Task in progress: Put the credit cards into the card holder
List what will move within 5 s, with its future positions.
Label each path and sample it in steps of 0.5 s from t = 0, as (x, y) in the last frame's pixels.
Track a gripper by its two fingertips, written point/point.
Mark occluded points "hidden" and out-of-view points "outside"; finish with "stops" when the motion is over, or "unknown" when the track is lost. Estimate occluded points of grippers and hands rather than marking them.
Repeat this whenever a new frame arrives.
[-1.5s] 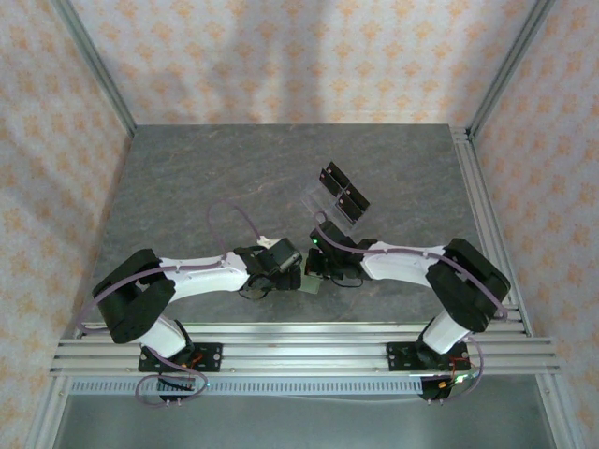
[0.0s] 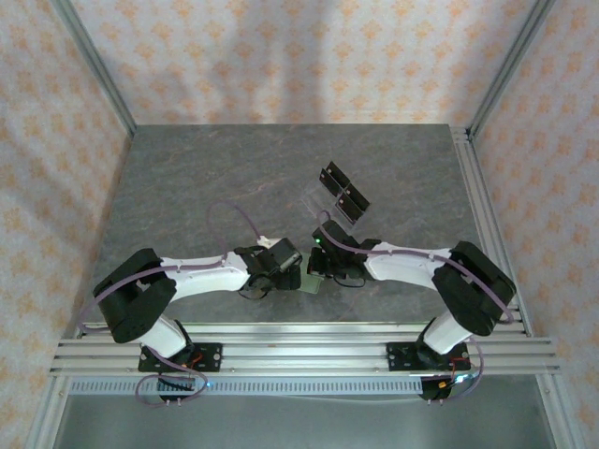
robot's left gripper: (264, 278)/(293, 278) (264, 278)/(293, 278) (264, 278)/(293, 278) (264, 278)/(293, 278) (264, 278)/(293, 278) (256, 273)/(287, 270) (227, 266)/(258, 255) (218, 269)/(250, 259) (214, 269)/(247, 259) (214, 249)/(249, 237) (166, 200)/(206, 189)
robot's right gripper: (312, 267)/(312, 267) (311, 265)/(311, 265) (310, 266)/(310, 266) (310, 267)/(310, 267) (310, 268)/(311, 268) (308, 270)/(308, 270) (307, 270)/(307, 270) (307, 271)/(308, 271) (298, 273)/(310, 272) (294, 246)/(327, 242) (382, 179)/(418, 192)

